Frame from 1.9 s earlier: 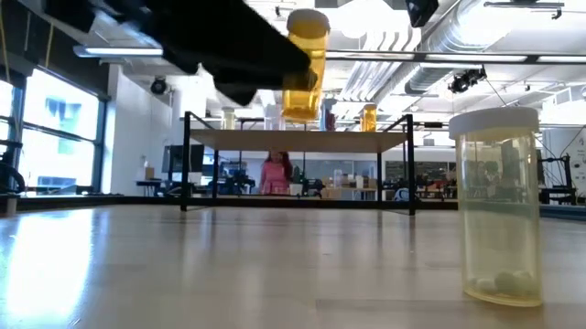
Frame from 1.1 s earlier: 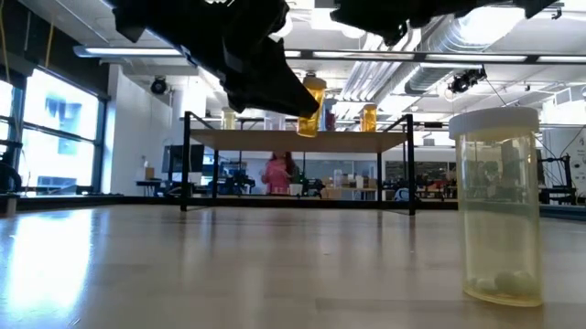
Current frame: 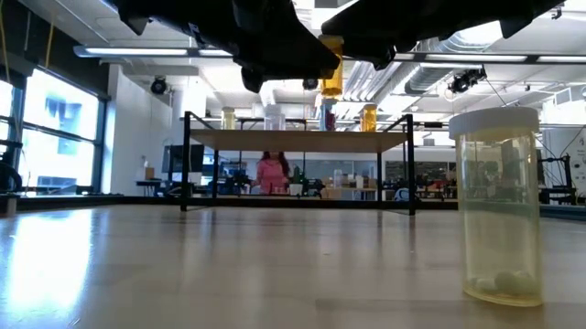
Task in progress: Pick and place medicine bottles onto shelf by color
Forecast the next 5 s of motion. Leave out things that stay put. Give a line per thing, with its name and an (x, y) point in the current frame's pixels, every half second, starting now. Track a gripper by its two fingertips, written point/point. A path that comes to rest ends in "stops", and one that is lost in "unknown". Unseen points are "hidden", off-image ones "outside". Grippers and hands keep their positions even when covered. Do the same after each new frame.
amber pill bottle: (331, 67) (334, 64) (335, 63) (340, 48) (359, 16) (373, 31) (378, 80) (379, 105) (378, 114) stops
robot's left gripper: (334, 73)/(338, 66) (336, 70)/(341, 64) (336, 71)/(341, 64) (329, 82)/(339, 71) (321, 58)/(329, 43) (301, 26)/(304, 6) stops
robot's right gripper: (323, 30)/(320, 46) (323, 34)/(321, 47) (323, 37)/(321, 46) (326, 25)/(324, 34) outside (365, 28)/(370, 33) (375, 78)/(380, 81) (367, 102)/(372, 104) stops

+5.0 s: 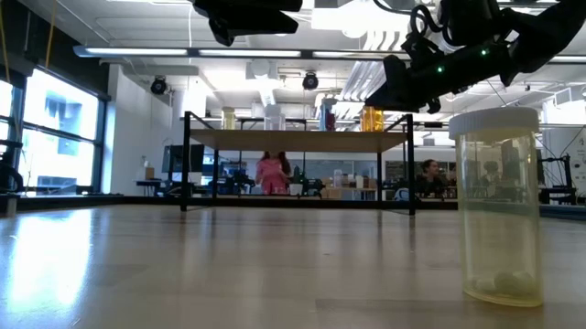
robot's left gripper: (298, 26)/(301, 7) (297, 29)/(300, 10) (295, 32)/(298, 14) (292, 40)/(294, 23) (289, 44)/(290, 24) (241, 73)/(229, 43) (180, 52)/(141, 0) (181, 52)/(144, 1) (189, 55)/(156, 9) stops
robot's right gripper: (365, 104)/(373, 108) (366, 99)/(374, 104) (359, 81)/(366, 86) (372, 62)/(378, 69) (419, 53)/(415, 69) (533, 32)/(508, 62) outside outside outside outside outside

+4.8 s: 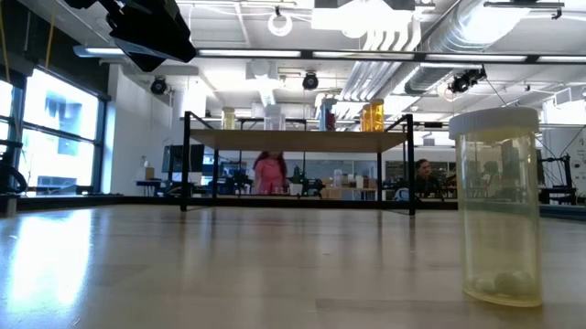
clear pill bottle with red pills: hidden hidden hidden hidden hidden hidden hidden (550, 79) (434, 62) (337, 17) (303, 34)
robot's left gripper: (191, 55)/(160, 10) (191, 55)/(160, 10) (191, 55)/(160, 10) (190, 55)/(160, 10) (190, 55)/(159, 10) (190, 55)/(159, 10) (191, 54)/(157, 12) (192, 58)/(159, 18) (219, 92)/(202, 73) (268, 68)/(258, 49) (284, 60)/(278, 39)
robot's right gripper: outside outside outside outside outside outside outside outside (459, 41)/(444, 50) outside/(353, 9) (325, 14)/(321, 25)

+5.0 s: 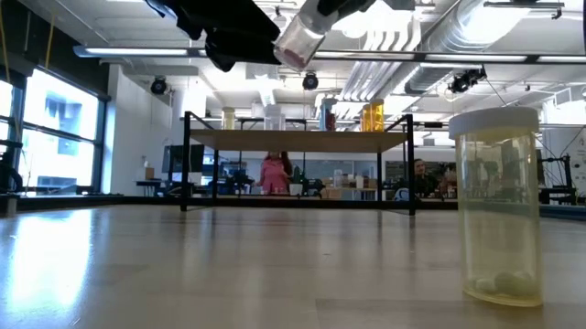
clear pill bottle with red pills: (303, 34) (293, 31) (285, 31) (289, 42) (292, 54) (283, 55) (279, 65) stops
robot's left gripper: (284, 60)/(278, 39) (284, 60)/(278, 40) (284, 58)/(279, 41) (284, 59)/(281, 47) (291, 76)/(292, 68) (285, 73)/(287, 64) (281, 82)/(286, 75) stops
robot's right gripper: (325, 14)/(321, 25) (305, 9)/(303, 21) (303, 9)/(301, 21) (302, 8)/(300, 24) outside outside (281, 9)/(287, 23) (276, 47)/(285, 60) (271, 44)/(279, 58) (273, 52)/(281, 65) (273, 55)/(279, 64)

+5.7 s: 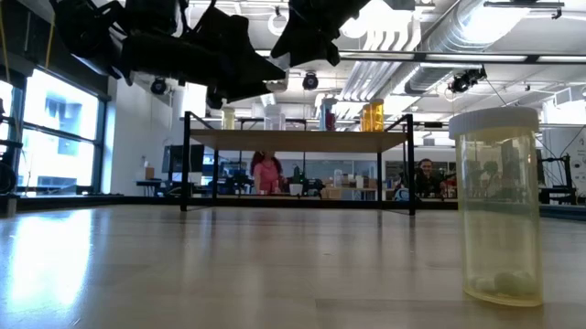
clear pill bottle with red pills: (278, 69) (278, 68) (274, 57) (274, 51) (270, 112) (275, 116) stops
robot's left gripper: (275, 88)/(285, 76) (255, 80)/(263, 70) (225, 57)/(229, 43) (210, 68)/(212, 53) (208, 56)/(206, 38) (208, 56)/(206, 38) (208, 56)/(207, 38) stops
robot's right gripper: (274, 57)/(280, 66) (274, 59)/(280, 67) (270, 53)/(276, 60) (274, 41)/(280, 48) (265, 99)/(272, 103) (271, 105)/(277, 109) (268, 108)/(275, 112) (268, 108)/(275, 113) (267, 100)/(278, 108) (285, 63)/(293, 74) (323, 65)/(325, 78)

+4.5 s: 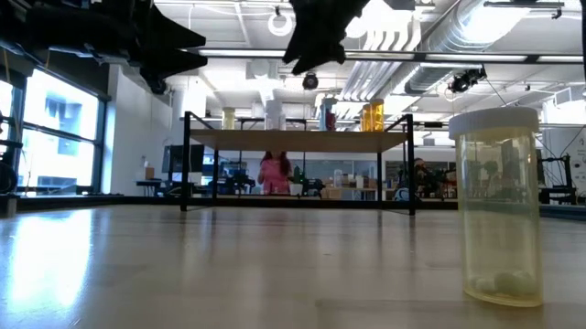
robot's right gripper: (285, 63)/(293, 74) (323, 65)/(325, 78) (399, 90)/(393, 104) (482, 100)/(456, 125) (537, 68)/(492, 102) outside/(516, 145) (563, 196)/(483, 211) (580, 173)/(468, 193) (569, 172)/(463, 192) (563, 195)/(454, 210) (527, 204)/(461, 213)

